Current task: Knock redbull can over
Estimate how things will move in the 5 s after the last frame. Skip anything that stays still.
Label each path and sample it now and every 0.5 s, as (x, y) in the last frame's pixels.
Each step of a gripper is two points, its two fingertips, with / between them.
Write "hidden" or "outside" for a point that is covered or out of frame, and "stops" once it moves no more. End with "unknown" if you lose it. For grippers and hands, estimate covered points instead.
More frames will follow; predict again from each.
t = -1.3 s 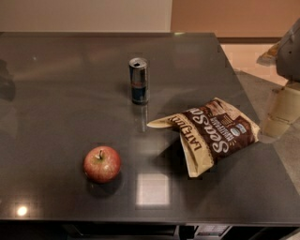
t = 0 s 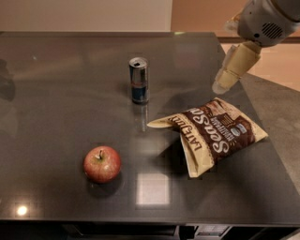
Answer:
blue and silver Red Bull can: (139, 81) (139, 81) (139, 81) (139, 81) (139, 81) (138, 79) (138, 76) (140, 67) (139, 75) (140, 85) (140, 92)
robot gripper with beige fingers: (218, 90)/(227, 26) (187, 83)/(197, 30) (164, 80)/(174, 34) (147, 80)/(157, 40) (136, 83)/(143, 50) (134, 80)/(137, 66) (134, 78)/(137, 64) (136, 73)/(137, 59) (137, 83)/(135, 67) (139, 93)/(135, 78) (141, 101)/(135, 85)

